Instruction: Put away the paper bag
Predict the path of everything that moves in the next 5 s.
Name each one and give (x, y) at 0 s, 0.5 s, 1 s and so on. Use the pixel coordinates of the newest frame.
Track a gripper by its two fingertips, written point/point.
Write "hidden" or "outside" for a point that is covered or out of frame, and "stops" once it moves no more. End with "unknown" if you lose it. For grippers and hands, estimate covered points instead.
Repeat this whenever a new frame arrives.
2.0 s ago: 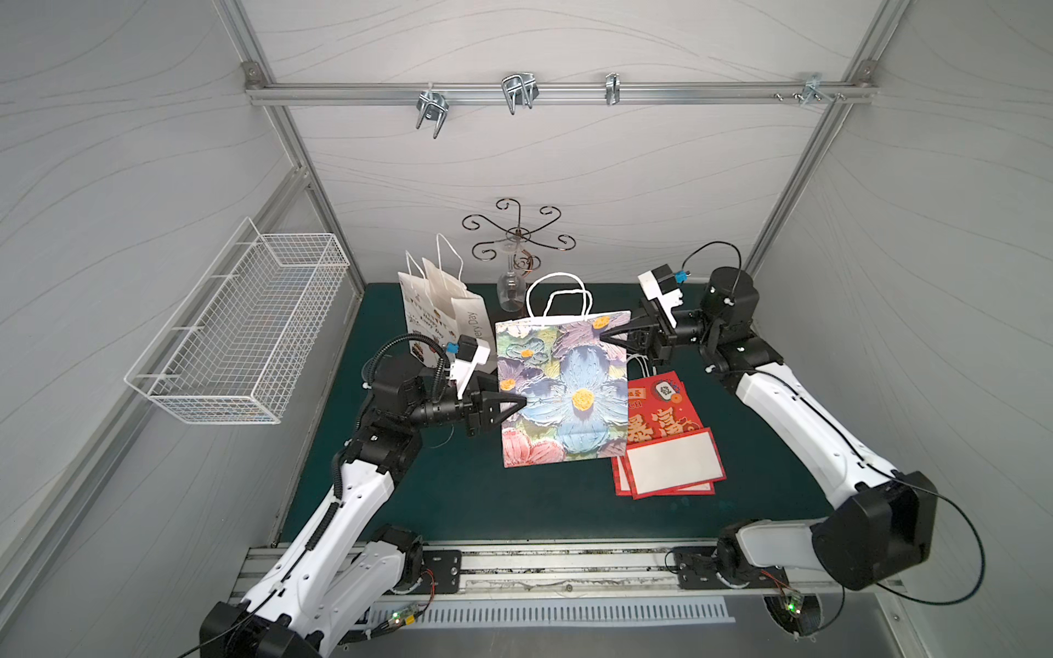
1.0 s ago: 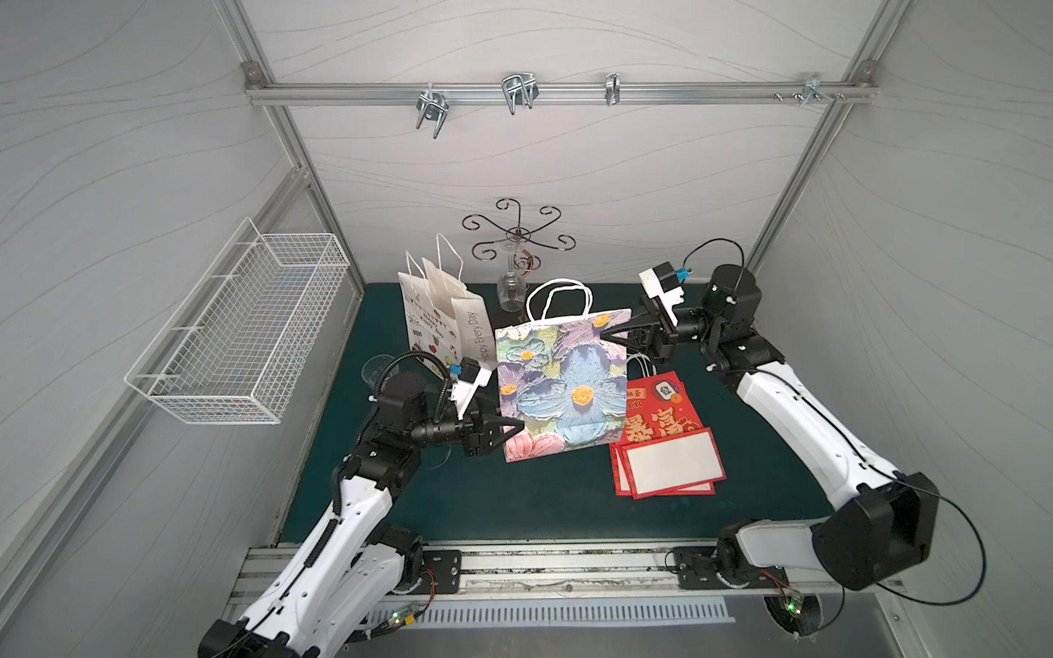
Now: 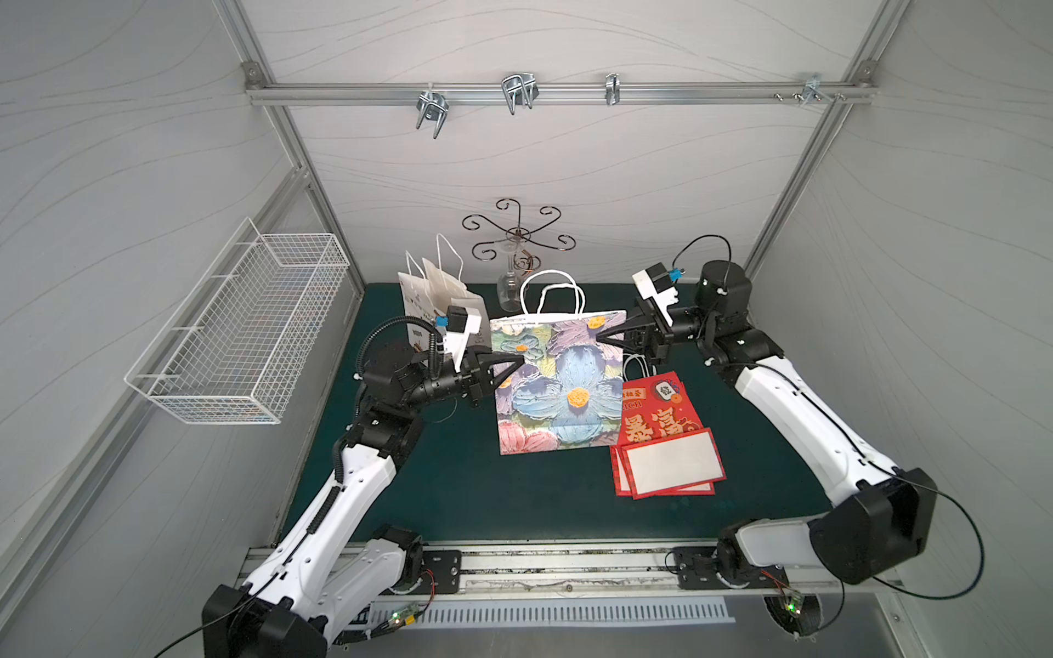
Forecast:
floral paper bag: (559, 382) (561, 360) (564, 351) (563, 339) (563, 333) (563, 331) (566, 334) (568, 343) (570, 353) stops
robot's left gripper: (522, 355)/(523, 358) (525, 342)/(525, 342) (525, 330)/(525, 330) (524, 312)/(524, 312) (521, 305)/(521, 305) (523, 302)/(523, 302) (532, 312)/(532, 312) (534, 319)/(534, 319) (536, 329)/(536, 329) stops
robot's right gripper: (597, 336)/(597, 336) (601, 348)/(595, 329) (602, 342)/(600, 337) (604, 355)/(602, 349) (612, 366)/(605, 347) (612, 367)/(607, 351) (609, 342)/(606, 335) (612, 338)/(605, 321) (608, 310)/(608, 310) (608, 310)/(606, 305) (613, 323)/(607, 306)

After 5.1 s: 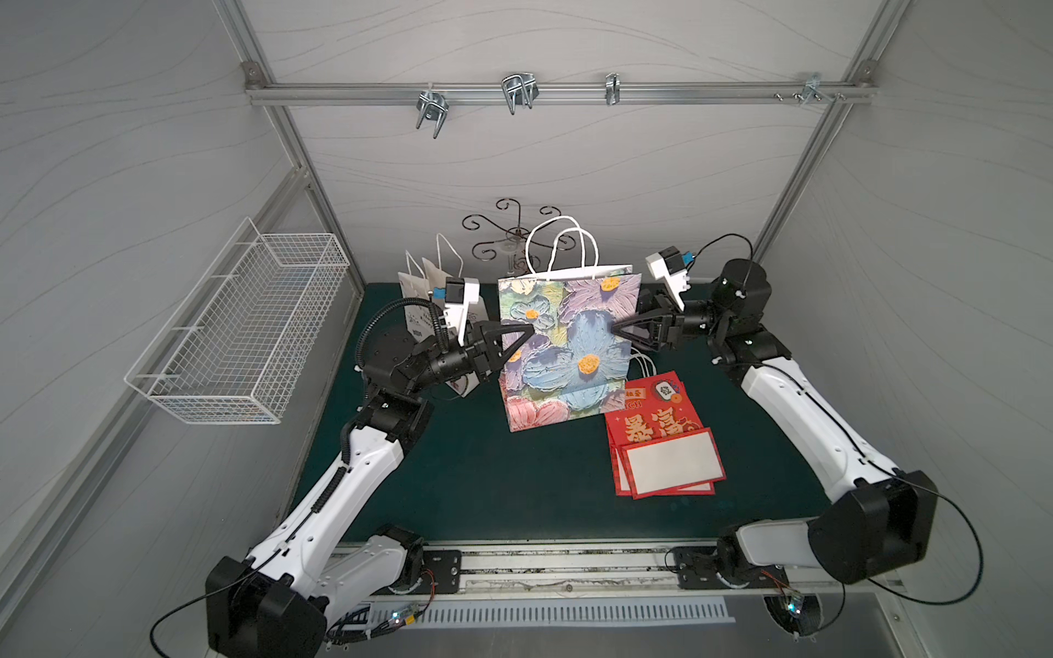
floral paper bag: (568, 349) (569, 333) (578, 304) (591, 273) (591, 266) (585, 272) (585, 282) (587, 287) (589, 291) (585, 308) (580, 324)
robot's left gripper: (533, 328)/(533, 328) (529, 316)/(529, 316) (480, 298)/(502, 310) (473, 338)/(500, 358) (496, 316)/(519, 347) (515, 333)/(524, 352) (528, 341)/(534, 360) (527, 352)/(534, 369) (494, 371)/(516, 398) (509, 333)/(532, 355) (540, 346)/(544, 357)
robot's right gripper: (612, 328)/(606, 313) (606, 322)/(606, 322) (618, 298)/(618, 298) (637, 262)/(637, 262) (631, 259)/(631, 259) (628, 259)/(628, 259) (620, 271)/(620, 271) (622, 276)/(622, 276) (626, 287)/(626, 287) (619, 327)/(618, 327) (617, 325)/(617, 325)

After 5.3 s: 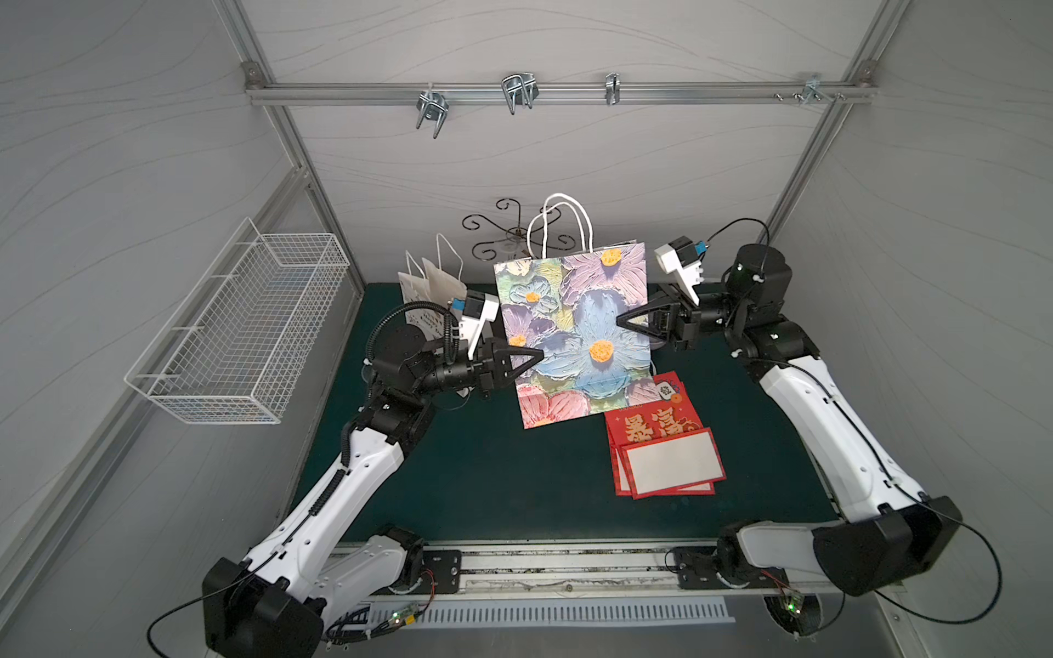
floral paper bag: (577, 334) (565, 322) (563, 295) (573, 300) (586, 313) (593, 321) (595, 312) (596, 302) (590, 310) (585, 315) (584, 325)
robot's left gripper: (542, 353)/(542, 353) (539, 349)/(539, 349) (532, 322)/(532, 322) (545, 327)/(545, 327) (559, 342)/(559, 342) (558, 346)/(559, 347) (493, 307)/(524, 326) (525, 354)/(547, 381) (544, 355)/(555, 376) (554, 354)/(554, 355) (552, 357)/(552, 357)
robot's right gripper: (618, 319)/(618, 318) (651, 332)/(655, 310) (652, 385)/(669, 359) (641, 366)/(645, 332) (633, 362)/(625, 339) (626, 350)/(625, 349) (624, 344)/(624, 343) (624, 332)/(624, 331) (623, 341)/(623, 340) (618, 343)/(618, 341) (621, 382)/(619, 378)

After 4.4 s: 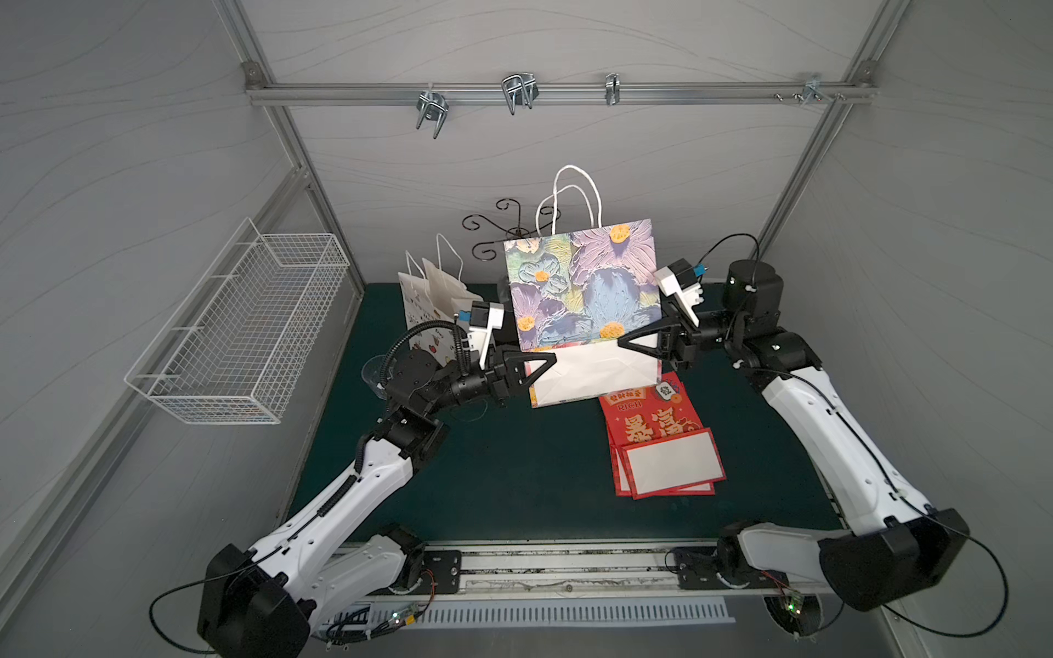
floral paper bag: (586, 313) (584, 322) (584, 335) (587, 346) (591, 355) (594, 367) (596, 373) (594, 343) (599, 316) (600, 308) (599, 304)
robot's left gripper: (553, 354)/(554, 356) (552, 355)/(552, 355) (552, 363)/(552, 363) (554, 375)/(554, 375) (554, 388)/(554, 388) (555, 396)/(555, 396) (555, 400)/(555, 400) (554, 383)/(554, 383) (561, 355)/(561, 355) (561, 351)/(561, 351) (558, 360)/(562, 367)
robot's right gripper: (618, 341)/(618, 341) (623, 379)/(618, 369) (623, 379)/(618, 368) (623, 360)/(623, 358) (626, 343)/(625, 342) (632, 325)/(632, 324) (637, 315)/(637, 314) (649, 335)/(655, 301) (639, 365)/(647, 341) (635, 337)/(635, 337) (635, 331)/(635, 331)

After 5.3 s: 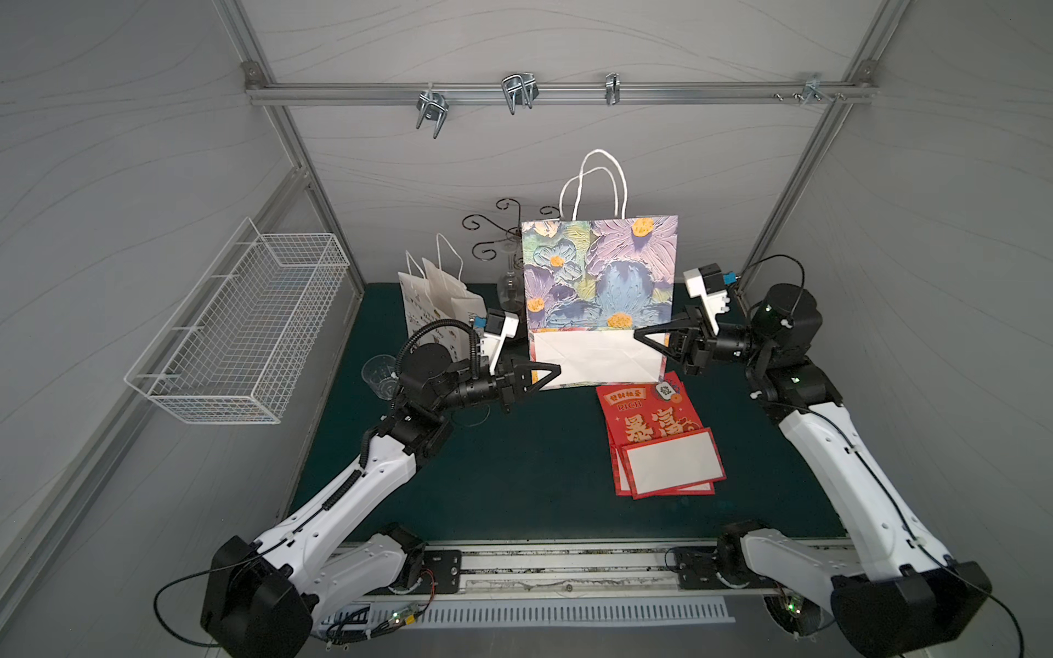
floral paper bag: (599, 301) (596, 316) (595, 327) (592, 336) (592, 342) (592, 344) (594, 329) (605, 336) (628, 356) (674, 397) (667, 414)
robot's left gripper: (558, 367)/(558, 367) (557, 357)/(557, 358) (553, 346)/(553, 346) (539, 309)/(547, 318) (535, 285)/(542, 296) (528, 287)/(539, 305) (553, 350)/(560, 367) (558, 363)/(558, 363) (606, 391)/(606, 391) (657, 417)/(657, 417) (654, 429)/(654, 429)
robot's right gripper: (635, 334)/(635, 333) (635, 349)/(635, 349) (634, 358)/(634, 357) (634, 363)/(634, 363) (635, 368)/(635, 368) (636, 370)/(635, 370) (638, 358)/(638, 357) (637, 359)/(636, 351) (677, 364)/(709, 344) (693, 368)/(733, 351) (684, 381)/(721, 366)

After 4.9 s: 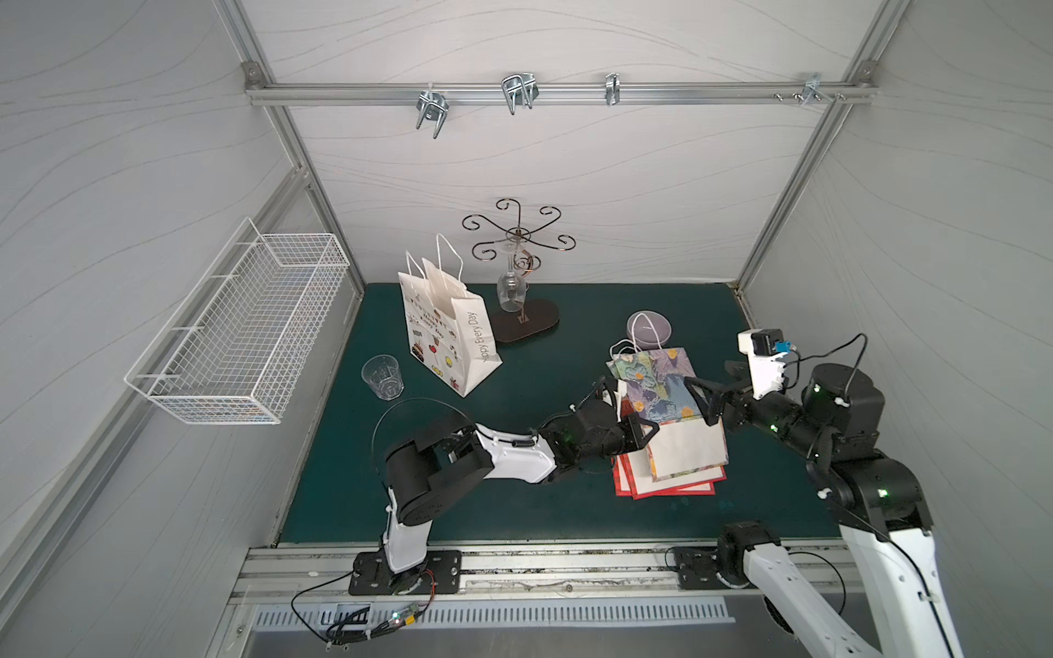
floral paper bag: (670, 411) (658, 426) stops
white printed paper bag: (448, 329) (448, 329) (448, 329) (448, 329) (448, 329) (448, 329) (448, 329) (448, 329) (450, 331) (467, 342) (485, 353)
robot's left gripper: (658, 426)/(658, 426) (624, 445)/(637, 440) (587, 427)/(596, 423) (589, 416)/(589, 416) (592, 403)/(603, 403) (530, 368)/(545, 368) (412, 418)/(429, 406) (381, 447)/(401, 430) (374, 456)/(389, 441) (368, 455)/(382, 441) (366, 443)/(383, 428)
robot's right gripper: (685, 379)/(722, 364) (683, 385)/(720, 371) (682, 388)/(718, 374) (680, 387)/(716, 374) (675, 385)/(709, 372) (631, 381)/(657, 364) (525, 387)/(542, 360) (457, 372)/(475, 352) (446, 342)/(460, 329) (451, 334)/(452, 334) (485, 351)/(485, 351)

